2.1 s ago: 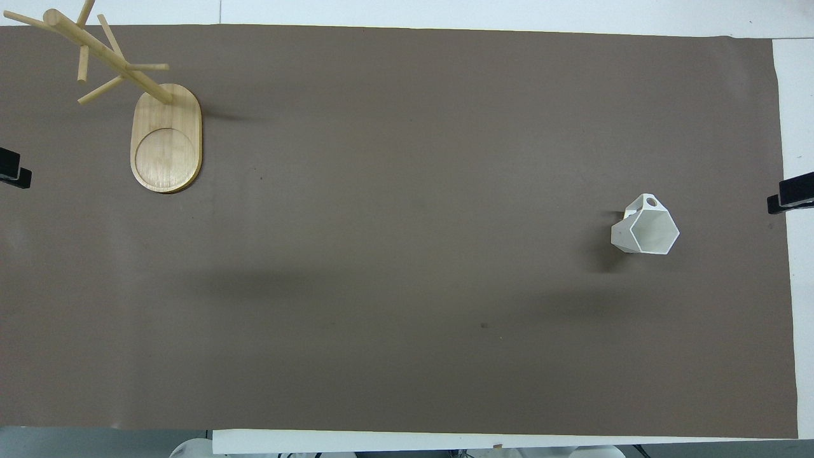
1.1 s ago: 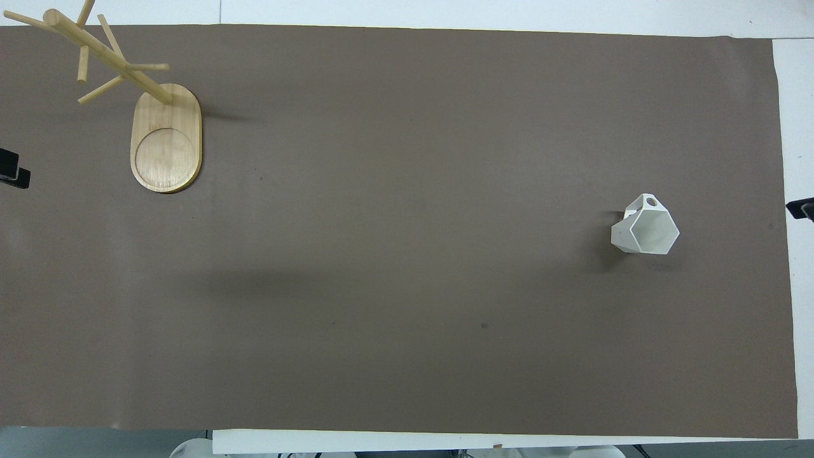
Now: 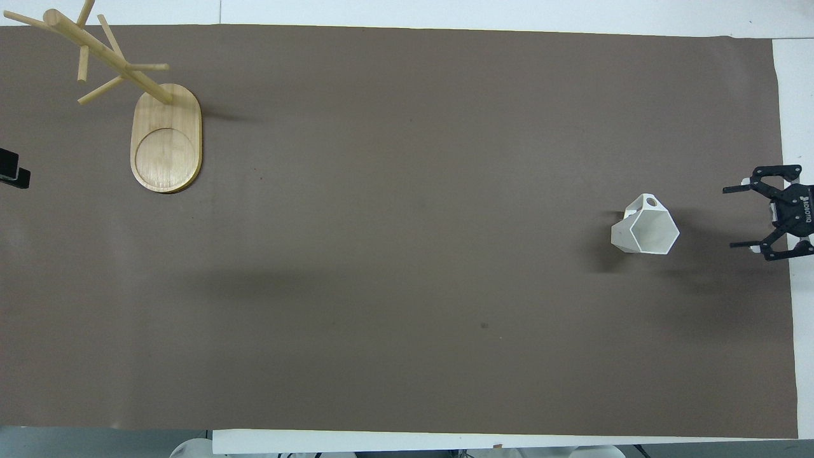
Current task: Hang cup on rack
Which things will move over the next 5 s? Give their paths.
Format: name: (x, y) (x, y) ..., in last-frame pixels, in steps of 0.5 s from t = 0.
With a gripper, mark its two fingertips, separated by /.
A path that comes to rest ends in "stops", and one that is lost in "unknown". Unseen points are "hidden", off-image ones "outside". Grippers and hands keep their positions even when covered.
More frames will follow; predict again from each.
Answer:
white faceted cup: (646, 226) (646, 226) (646, 226) (646, 226) (646, 227) (645, 229) (640, 226) (617, 205) (531, 167) (416, 161) (328, 182)
robot's right gripper: (725, 191)/(733, 242) (679, 195)/(681, 241) (657, 203)/(660, 249) (648, 209)/(652, 255) (639, 214)/(644, 259) (634, 216)/(640, 261) (624, 212)/(629, 257) (599, 198)/(603, 236) (512, 156)/(514, 195) (394, 147)/(390, 187) (310, 176)/(302, 218)

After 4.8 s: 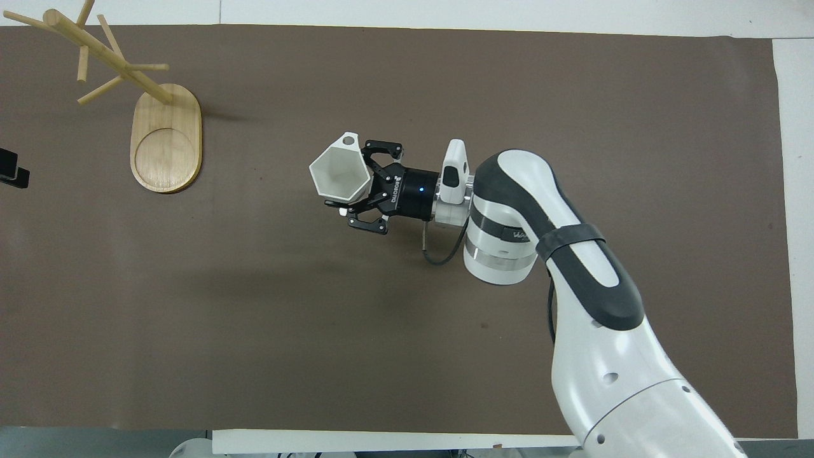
white faceted cup: (340, 170) (306, 204) (307, 212) (310, 212) (313, 212) (314, 209) (313, 195) (301, 158) (255, 127) (220, 105) (201, 89)
robot's left gripper: (18, 179)/outside (115, 158)/(43, 157) (252, 187)/(190, 183) (287, 205)/(229, 200) (296, 213)/(253, 209) (291, 214)/(285, 214) (293, 205)/(288, 205) (284, 164)/(279, 165) (235, 140)/(232, 141) (197, 117)/(194, 119) (183, 98)/(180, 100)
robot's right gripper: (334, 160)/(325, 201) (301, 190)/(294, 232) (301, 197)/(294, 239) (305, 196)/(296, 238) (305, 196)/(297, 237) (307, 194)/(298, 235) (319, 185)/(307, 235) (370, 175)/(362, 225) (495, 165)/(495, 215) (612, 167)/(622, 220) (724, 192)/(720, 246)

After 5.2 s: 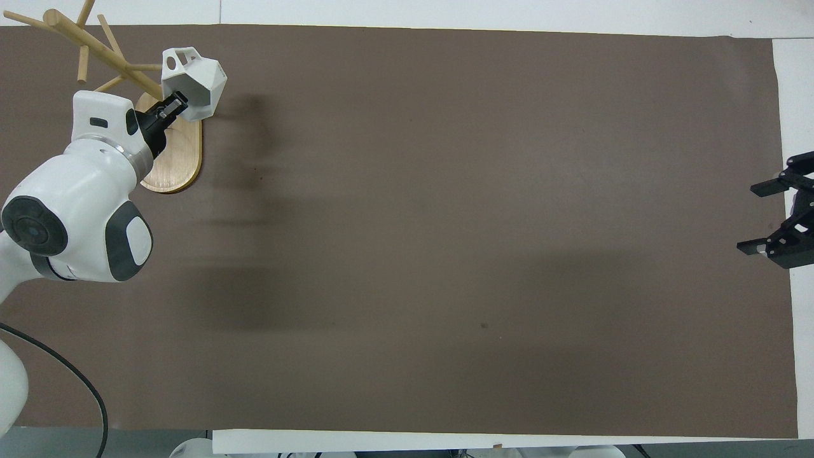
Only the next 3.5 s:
white faceted cup: (195, 84) (183, 84) (174, 89) (169, 87) (164, 88) stops
robot's left gripper: (176, 95)/(173, 97) (166, 96)/(164, 98) (158, 98)/(154, 101) (157, 91)/(144, 104) (148, 98)/(130, 117) (120, 134)/(88, 163) (81, 159)/(21, 183) (48, 167)/outside
robot's right gripper: (766, 195)/(748, 246) (812, 209)/(759, 228) outside/(762, 213) outside/(760, 214) stops

